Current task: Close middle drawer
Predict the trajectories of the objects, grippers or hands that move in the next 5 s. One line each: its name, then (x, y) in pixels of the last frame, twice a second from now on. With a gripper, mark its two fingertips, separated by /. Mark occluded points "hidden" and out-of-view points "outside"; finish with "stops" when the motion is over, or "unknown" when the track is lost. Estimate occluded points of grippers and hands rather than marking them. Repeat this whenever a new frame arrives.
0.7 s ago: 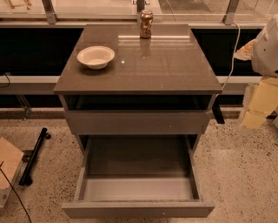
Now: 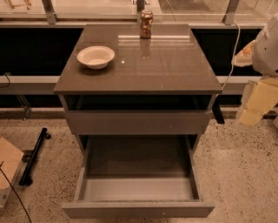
robot gripper with yellow fingers: (240, 128)/(237, 117) (230, 129)/(228, 119) (221, 130)/(218, 121) (217, 151)/(215, 144) (211, 161)/(209, 154) (202, 176)/(200, 170) (196, 185)/(195, 179) (193, 190)/(192, 184) (191, 199)/(190, 193) (189, 208)/(188, 202) (190, 216)/(188, 211)

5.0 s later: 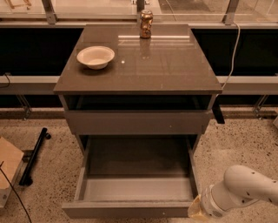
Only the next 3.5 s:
grey middle drawer: (138, 178) (138, 178) (138, 173) (138, 166) (138, 163) (138, 160) (138, 154) (138, 150)
robot gripper with yellow fingers: (190, 216)/(188, 211) (190, 219)/(187, 214) (188, 216)/(185, 210) (186, 205)/(183, 200) (183, 199)/(180, 194) (179, 194)/(177, 190) (175, 186)/(175, 181) (173, 179)/(174, 173)

